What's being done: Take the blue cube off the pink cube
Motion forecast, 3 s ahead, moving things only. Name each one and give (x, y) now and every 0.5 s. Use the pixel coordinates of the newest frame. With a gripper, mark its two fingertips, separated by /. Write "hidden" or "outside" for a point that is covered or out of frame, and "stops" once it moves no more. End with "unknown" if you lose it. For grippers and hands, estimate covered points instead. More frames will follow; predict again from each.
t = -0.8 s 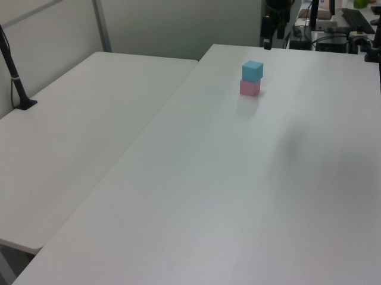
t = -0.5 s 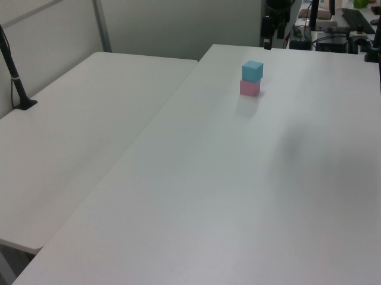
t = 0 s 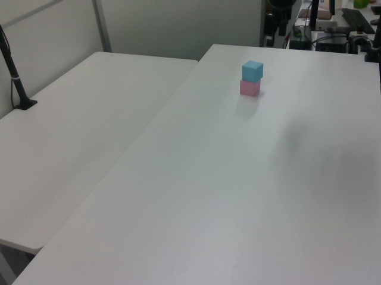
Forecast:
blue cube: (252, 71) (252, 71) (252, 71) (251, 71) (240, 83) (228, 105) (227, 114)
gripper: (281, 36)/(271, 46) (275, 44)/(264, 54) (263, 57)/(252, 67) (258, 64)/(247, 73) (244, 70)/(237, 76) (230, 99)/(222, 107) (242, 75)/(229, 87)

